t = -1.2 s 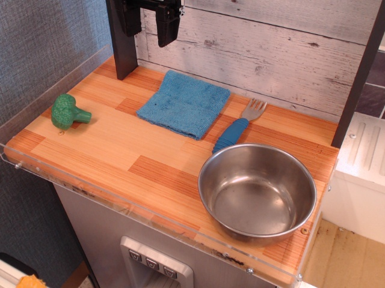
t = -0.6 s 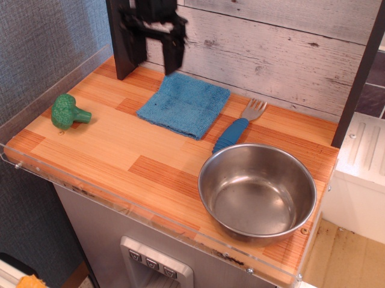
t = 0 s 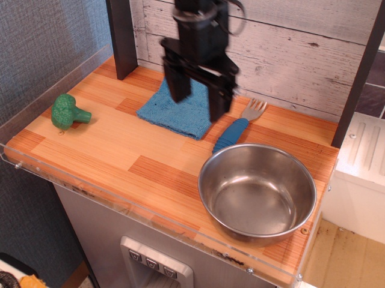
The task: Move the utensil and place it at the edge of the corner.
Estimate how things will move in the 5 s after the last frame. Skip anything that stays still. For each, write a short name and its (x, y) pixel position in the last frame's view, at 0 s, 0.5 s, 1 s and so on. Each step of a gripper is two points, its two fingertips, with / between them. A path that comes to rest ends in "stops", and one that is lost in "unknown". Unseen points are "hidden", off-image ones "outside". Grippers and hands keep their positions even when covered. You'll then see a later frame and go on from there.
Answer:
steel bowl: (257, 194) (257, 195) (258, 195) (254, 189) (226, 154) (198, 119) (153, 103) (133, 124) (125, 139) (129, 146) (130, 147)
black robot gripper: (182, 100)/(215, 120) (201, 126)/(232, 148) (204, 153)/(226, 170) (200, 168)/(215, 182) (173, 137)/(186, 150) (146, 105)/(156, 118) (103, 91)/(114, 103) (85, 110)/(95, 122) (78, 125)/(87, 136) (83, 129)/(97, 140) (76, 96)/(106, 111)

